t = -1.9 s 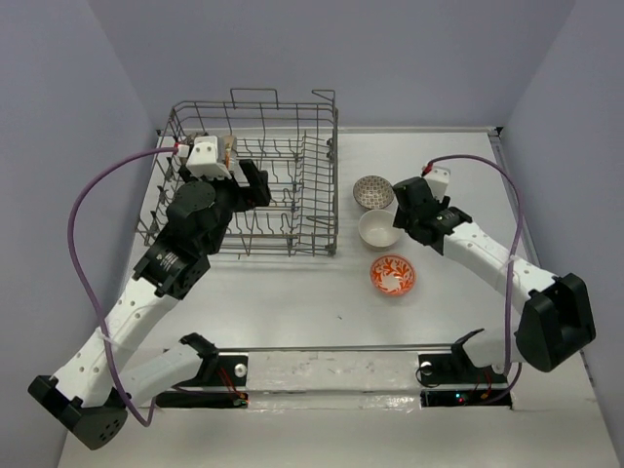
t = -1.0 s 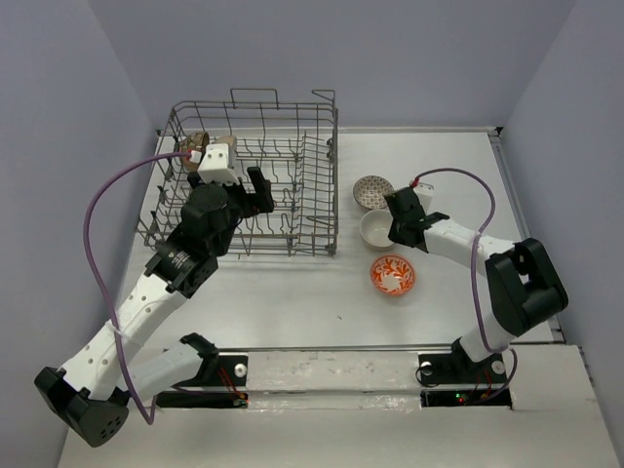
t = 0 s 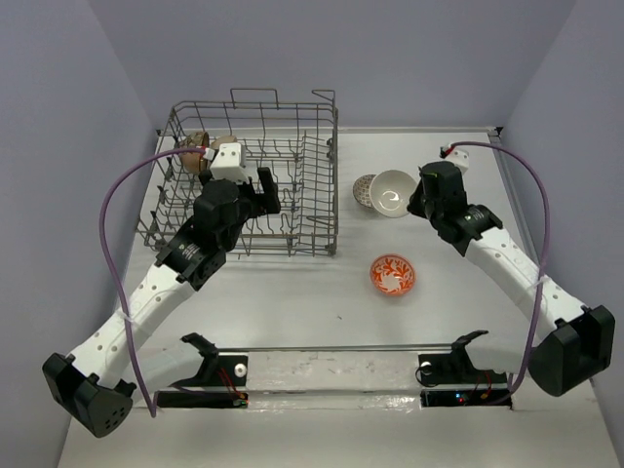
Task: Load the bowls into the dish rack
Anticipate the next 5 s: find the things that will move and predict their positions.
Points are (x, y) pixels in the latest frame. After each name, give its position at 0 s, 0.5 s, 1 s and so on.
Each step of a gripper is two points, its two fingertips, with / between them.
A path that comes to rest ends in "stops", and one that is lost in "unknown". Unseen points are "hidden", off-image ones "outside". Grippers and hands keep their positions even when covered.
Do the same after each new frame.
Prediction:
cream bowl: (393, 193) (353, 172) (317, 162) (309, 159) (307, 160) (290, 142) (269, 120) hidden hidden (233, 128) (241, 136)
robot's left gripper: (240, 185)/(276, 185) (245, 147)/(284, 144) (270, 140)/(306, 140) (277, 159)/(302, 159) (285, 160)/(292, 160) (284, 160)/(286, 160) (254, 134)/(256, 133) (218, 100)/(219, 100) (213, 111)/(214, 111) (222, 121)/(223, 121) (231, 130)/(232, 130)
robot's right gripper: (413, 197)/(414, 197) (373, 170)/(374, 170) (337, 152)/(337, 152) (330, 155)/(330, 155) (328, 155)/(329, 155) (323, 154)/(331, 154) (336, 138)/(355, 138) (328, 157)/(345, 156) (325, 177)/(342, 176) (325, 187)/(341, 185) (324, 188)/(340, 187)

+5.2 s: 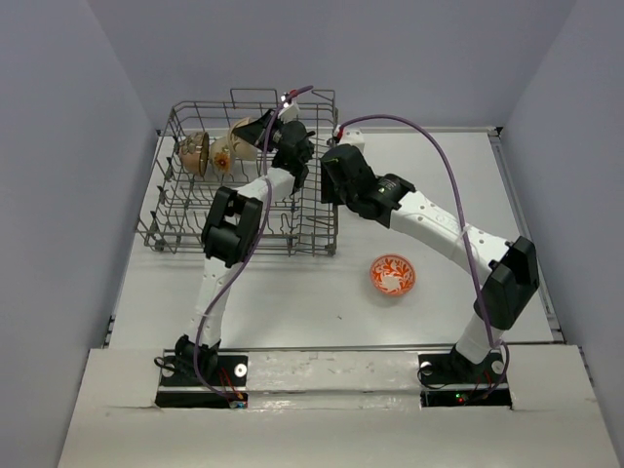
cream bowl: (243, 139) (243, 139) (244, 139) (244, 140) (245, 141) (251, 150) (253, 156) (253, 156) (253, 156) hidden hidden
robot's left gripper: (233, 131)/(234, 132) (233, 131)/(234, 132) (236, 130)/(236, 131) (235, 132)/(236, 133) (239, 133)/(239, 133) (249, 141)/(252, 144) (244, 140)/(253, 151) (241, 136)/(253, 148) (253, 130)/(271, 142) (253, 139)/(279, 148) (220, 106)/(259, 102)
robot's right gripper: (325, 188)/(341, 187) (326, 190)/(342, 188) (326, 190)/(342, 188) (325, 190)/(341, 189) (325, 190)/(341, 189) (326, 189)/(341, 188) (326, 189)/(341, 188) (327, 188)/(343, 186) (329, 186)/(346, 185) (330, 185)/(347, 184) (352, 166)/(374, 167)

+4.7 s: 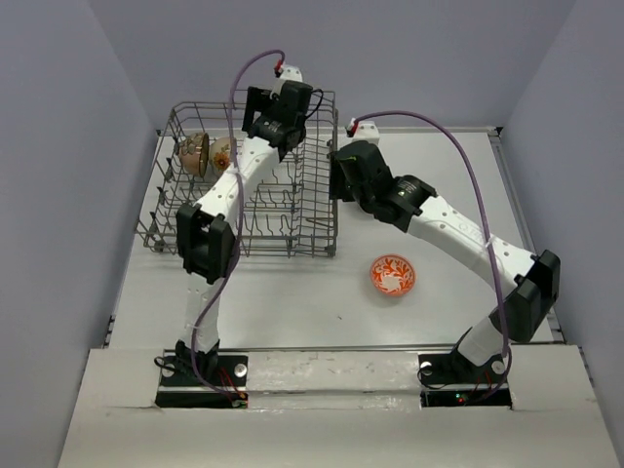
brown lattice-patterned bowl: hidden (372, 192) (372, 192) (372, 192) (372, 192) (372, 192) (373, 190) (382, 169) (359, 143) (303, 153) (290, 168)
robot's left gripper: (246, 119)/(277, 123) (219, 151)/(258, 147) (229, 196)/(265, 193) (228, 192)/(264, 189) (228, 192)/(264, 189) (229, 192)/(264, 189) (228, 192)/(264, 189) (228, 192)/(264, 189) (231, 180)/(268, 176) (234, 164)/(271, 159) (242, 171)/(276, 167)
robot's right gripper: (332, 181)/(349, 180) (399, 178)/(421, 182) (415, 240)/(434, 248) (401, 229)/(419, 237) (387, 191)/(402, 200) (382, 192)/(392, 198) (388, 198)/(388, 198) (401, 176)/(401, 176) (381, 142)/(381, 142) (317, 159)/(317, 159) (310, 163)/(310, 163)

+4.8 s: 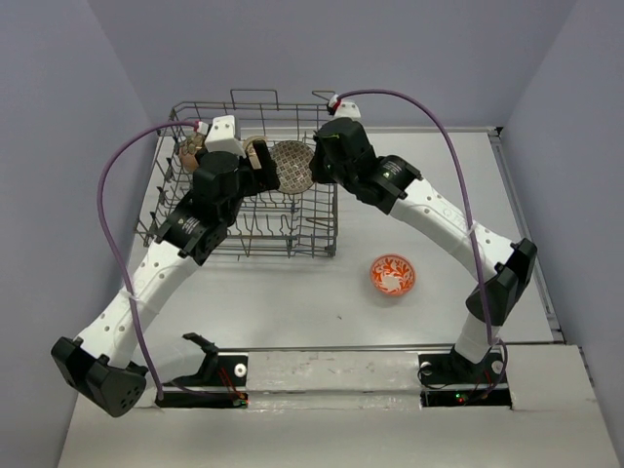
brown lattice-patterned bowl: (292, 167) (287, 170) (282, 174) (278, 178) (240, 163) hidden (175, 170) (180, 184) (182, 186) (186, 189) (186, 193)
robot's left gripper: (238, 168)/(274, 163) (249, 171)/(271, 168) (261, 171)/(263, 171) (258, 174)/(259, 174) (215, 166)/(216, 166) (163, 150)/(164, 150) (158, 159)/(159, 159) (168, 172)/(168, 172) (172, 173)/(172, 173) (179, 174)/(180, 174) (178, 179)/(179, 180)
robot's right gripper: (312, 163)/(312, 163) (306, 166)/(306, 166) (303, 168)/(303, 168) (297, 165)/(306, 164) (319, 161)/(336, 161) (329, 175)/(347, 174) (326, 188)/(343, 187) (327, 184)/(342, 183) (333, 180)/(334, 180) (343, 167)/(343, 167) (343, 167)/(343, 167)

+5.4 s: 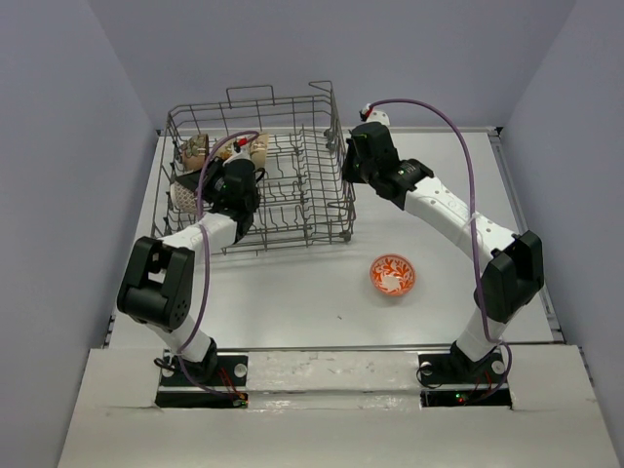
brown lattice-patterned bowl: (185, 194) (190, 196) (195, 197) (199, 199) (204, 202) (210, 205) (211, 205) hidden (211, 205) (211, 205) hidden
robot's left gripper: (180, 179)/(181, 179) (191, 180)/(191, 180) (197, 181)/(198, 182) (201, 183)/(201, 183) (208, 188)/(211, 191) (216, 183)/(225, 191) (215, 183)/(227, 190) (213, 183)/(228, 187) (203, 176)/(219, 176) (200, 157)/(223, 155) (218, 163)/(256, 160)
robot's right gripper: (343, 167)/(343, 167) (342, 168)/(342, 168) (342, 168)/(342, 168) (342, 168)/(342, 168) (342, 168)/(342, 168) (342, 168)/(342, 168) (342, 168)/(342, 168) (342, 168)/(342, 168) (341, 168)/(341, 168) (339, 168)/(344, 168) (341, 151)/(359, 153)

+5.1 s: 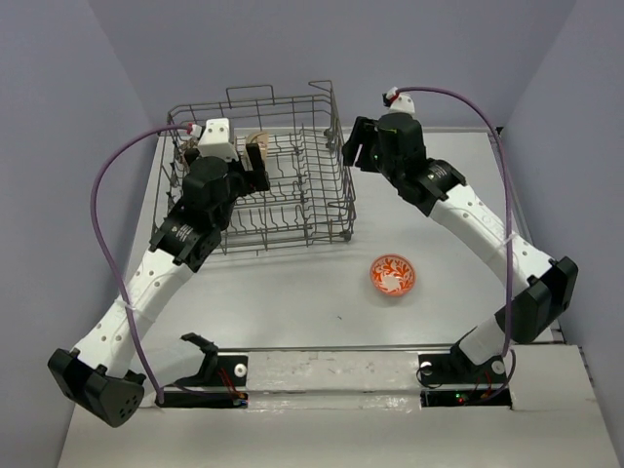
orange floral bowl: (392, 275) (392, 275) (392, 275) (392, 274) (390, 272) (394, 256) (386, 198) (337, 169) (317, 164) (310, 166) (304, 168)
robot's left gripper: (224, 164)/(262, 161) (226, 169)/(265, 167) (227, 170)/(266, 168) (228, 171)/(267, 168) (230, 171)/(269, 169) (239, 173)/(276, 172) (253, 172)/(289, 173) (262, 167)/(298, 168) (272, 171)/(302, 171) (280, 172)/(296, 172) (282, 171)/(287, 171)
robot's right gripper: (344, 148)/(366, 150) (396, 229)/(417, 235) (405, 258)/(421, 266) (406, 273)/(419, 280) (405, 277)/(406, 277) (412, 271)/(412, 271) (405, 201)/(406, 201) (362, 163)/(362, 163) (336, 161)/(336, 161) (332, 162)/(332, 162) (322, 164)/(322, 164)

